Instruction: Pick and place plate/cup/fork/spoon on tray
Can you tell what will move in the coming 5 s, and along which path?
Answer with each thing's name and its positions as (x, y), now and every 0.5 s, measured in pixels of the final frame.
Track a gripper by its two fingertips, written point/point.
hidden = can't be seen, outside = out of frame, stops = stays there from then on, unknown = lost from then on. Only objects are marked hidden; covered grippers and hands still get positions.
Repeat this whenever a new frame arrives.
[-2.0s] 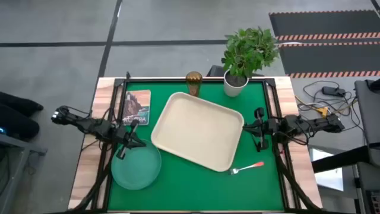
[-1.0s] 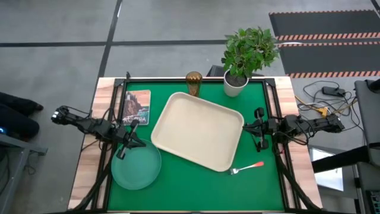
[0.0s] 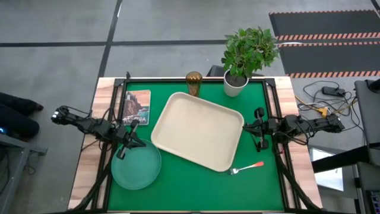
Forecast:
teal plate: (136, 164) (136, 164) (136, 164) (136, 164) (136, 164) (136, 164) (136, 164) (136, 164) (136, 164) (137, 165) (144, 167)
robot's left gripper: (146, 146)/(146, 146) (146, 146)/(146, 146) (142, 141)/(142, 141) (141, 135)/(141, 135) (156, 128)/(156, 128) (147, 141)/(147, 141) (136, 139)/(137, 142) (136, 136)/(137, 143) (138, 136)/(139, 143) (138, 141)/(138, 144) (142, 145)/(142, 145)

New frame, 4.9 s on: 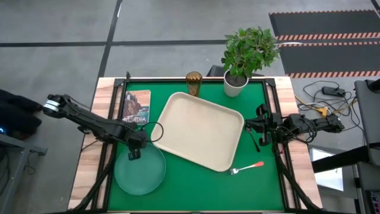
teal plate: (140, 169) (161, 162) (180, 131) (186, 122) (182, 125) stops
robot's left gripper: (139, 145)/(139, 145) (153, 135)/(153, 135) (165, 108)/(165, 108) (169, 115)/(169, 115) (161, 117)/(162, 117) (161, 118)/(163, 119) (169, 119)/(171, 120) (187, 130)/(188, 133) (186, 131)/(186, 134) (186, 127)/(186, 130) (183, 126)/(184, 129)
robot's right gripper: (243, 123)/(243, 123) (243, 123)/(243, 123) (243, 123)/(243, 123) (243, 123)/(243, 123) (243, 123)/(243, 123) (243, 123)/(243, 123) (242, 123)/(242, 123) (240, 125)/(240, 125) (236, 125)/(236, 125) (228, 126)/(228, 126) (217, 132)/(217, 132)

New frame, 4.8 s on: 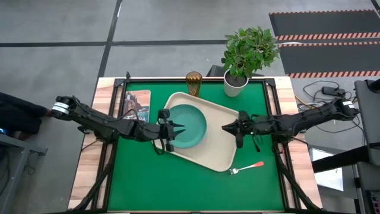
dark metal spoon: (253, 139) (253, 139) (253, 139) (253, 139) (253, 139) (253, 138) (248, 139) (238, 139) (224, 137) (218, 134) (218, 134)
robot's right gripper: (221, 128)/(221, 128) (224, 136)/(224, 136) (251, 134)/(251, 134) (250, 135)/(250, 135) (250, 135)/(253, 133) (251, 135)/(252, 135) (253, 134)/(253, 134) (226, 135)/(226, 135) (218, 135)/(218, 135) (216, 131)/(218, 131) (221, 133)/(223, 131)

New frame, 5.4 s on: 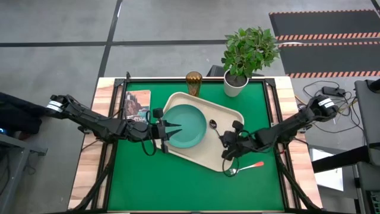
dark metal spoon: (218, 134) (218, 134) (218, 134) (216, 135) (214, 136) (211, 137) (206, 137) stops
robot's left gripper: (181, 126)/(181, 129) (181, 126)/(181, 129) (181, 126)/(181, 129) (181, 126)/(181, 129) (181, 126)/(181, 129) (181, 126)/(181, 129) (179, 129)/(179, 131) (152, 129)/(152, 129) (140, 129)/(140, 129) (142, 132)/(142, 132) (143, 132)/(143, 132)
robot's right gripper: (219, 137)/(219, 137) (221, 133)/(221, 133) (224, 139)/(224, 139) (217, 144)/(217, 144) (219, 144)/(219, 144) (211, 149)/(211, 149) (208, 147)/(208, 147) stops

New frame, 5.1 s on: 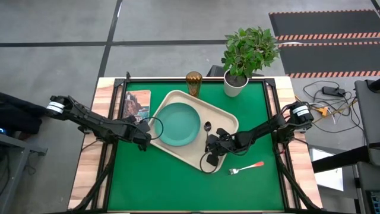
robot's right gripper: (206, 147)/(206, 147) (200, 148)/(200, 148) (204, 136)/(204, 136) (205, 123)/(205, 123) (209, 123)/(209, 123) (210, 121)/(210, 121) (203, 128)/(203, 128) (203, 129)/(203, 129) (204, 127)/(204, 127) (201, 132)/(201, 132) (204, 134)/(204, 134)

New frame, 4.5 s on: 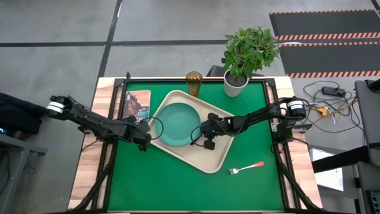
robot's left gripper: (143, 132)/(143, 132) (143, 132)/(143, 132) (143, 132)/(143, 132) (143, 132)/(143, 132) (143, 132)/(143, 132) (143, 132)/(143, 132) (143, 132)/(143, 132) (143, 132)/(143, 132) (143, 133)/(143, 133) (144, 139)/(144, 139) (145, 141)/(145, 141)
robot's right gripper: (201, 132)/(201, 132) (204, 134)/(204, 134) (218, 135)/(218, 135) (218, 124)/(218, 124) (219, 130)/(219, 130) (217, 128)/(217, 128) (215, 123)/(215, 123) (216, 124)/(216, 124) (218, 149)/(218, 149) (236, 163)/(236, 163) (239, 169)/(239, 165)

